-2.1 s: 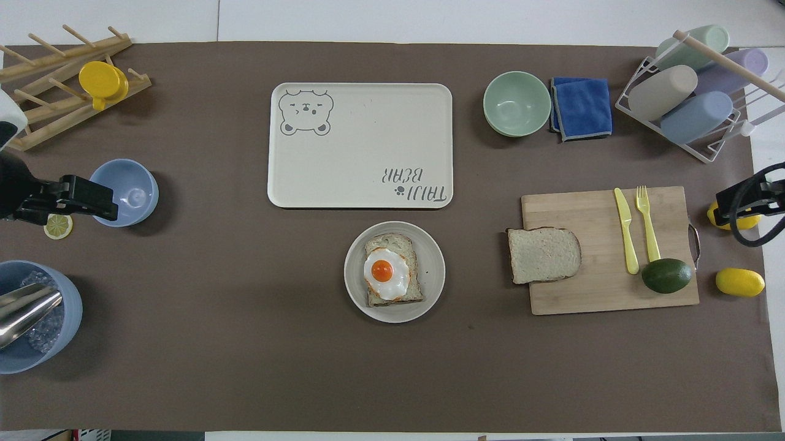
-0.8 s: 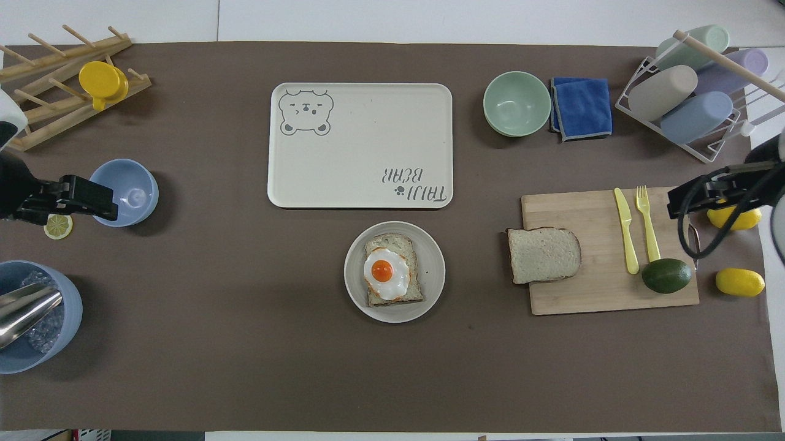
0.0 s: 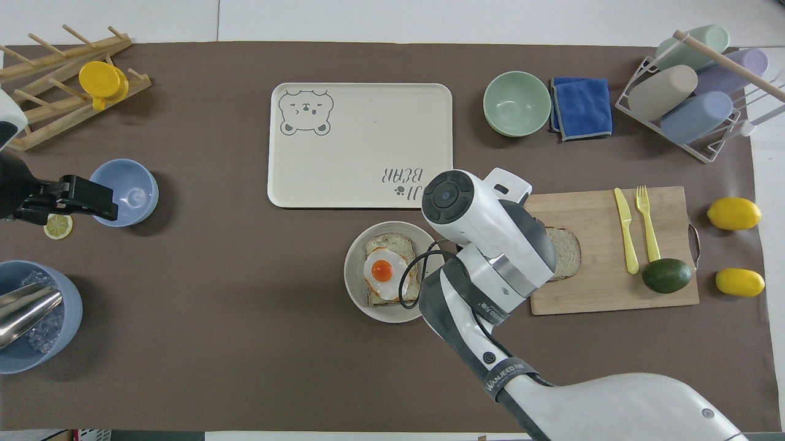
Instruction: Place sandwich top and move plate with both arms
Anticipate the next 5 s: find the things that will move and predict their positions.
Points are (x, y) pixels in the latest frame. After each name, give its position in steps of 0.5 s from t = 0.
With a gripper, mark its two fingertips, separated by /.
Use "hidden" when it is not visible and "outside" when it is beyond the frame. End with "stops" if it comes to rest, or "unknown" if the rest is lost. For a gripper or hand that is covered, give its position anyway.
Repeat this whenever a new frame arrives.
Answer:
plain bread slice: (543, 255) (543, 255) (543, 255) (544, 254) (473, 256) (406, 269) (391, 278) stops
robot's left gripper: (110, 210)/(43, 216) (110, 210)/(43, 216) (110, 210)/(43, 216) (110, 210)/(43, 216) (110, 210)/(43, 216) (110, 210)/(43, 216) (110, 210)/(43, 216) (110, 210)/(43, 216) (111, 211)/(44, 216) (113, 213)/(47, 218) (198, 249)/(142, 248)
robot's right gripper: (529, 238)/(485, 248) (530, 244)/(490, 254) (531, 254)/(502, 262) (526, 261)/(515, 264) (470, 261)/(466, 263) (397, 274)/(393, 275) (371, 291)/(366, 292) (383, 268)/(350, 272) (516, 223)/(459, 221) (703, 225)/(630, 215) (743, 218)/(672, 214)

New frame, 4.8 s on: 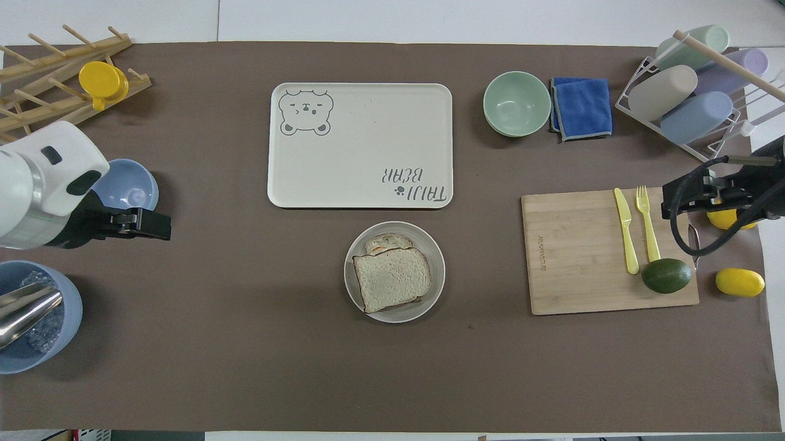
plain bread slice: (391, 279) (391, 279) (391, 279) (391, 279) (391, 279) (391, 279) (392, 276) (392, 264) (372, 217) (358, 167) (353, 143)
round white plate: (394, 272) (394, 272) (394, 272) (394, 272) (394, 272) (394, 272) (392, 269) (390, 259) (372, 213) (359, 164) (353, 140)
bread slice with fried egg: (392, 269) (392, 269) (392, 269) (392, 269) (392, 269) (392, 269) (391, 267) (389, 258) (370, 211) (356, 163) (351, 141)
robot's left gripper: (163, 230)/(103, 230) (259, 267)/(208, 267) (332, 269)/(288, 275) (343, 267)/(311, 275) (349, 267)/(322, 275) (352, 271)/(331, 277) (346, 274)/(344, 275) (346, 269)/(344, 269) (325, 225)/(323, 226) (305, 157)/(303, 158) (304, 142)/(303, 143)
robot's right gripper: (738, 217)/(666, 211) (744, 220)/(673, 216) (738, 220)/(668, 218) (751, 218)/(681, 217) (765, 217)/(695, 217) (773, 218)/(703, 217) stops

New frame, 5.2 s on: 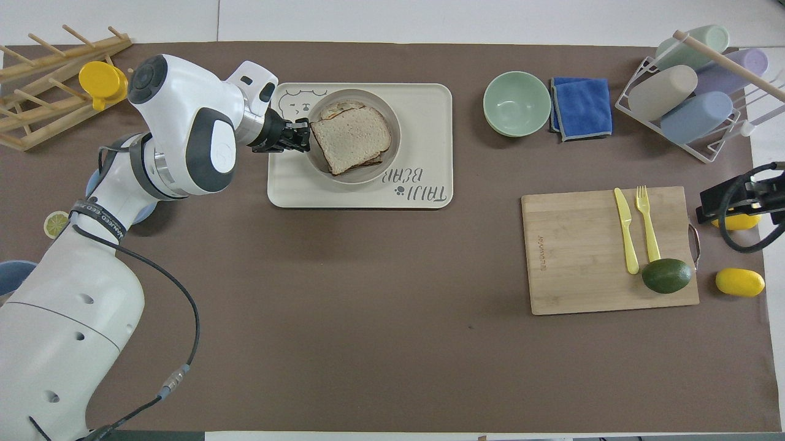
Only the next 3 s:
robot's left gripper: (305, 144)/(304, 144) (309, 139)/(291, 145) (244, 101)/(205, 119) (168, 126)/(115, 137) (102, 194)/(33, 205) (113, 228)/(48, 234) (106, 224)/(39, 230)

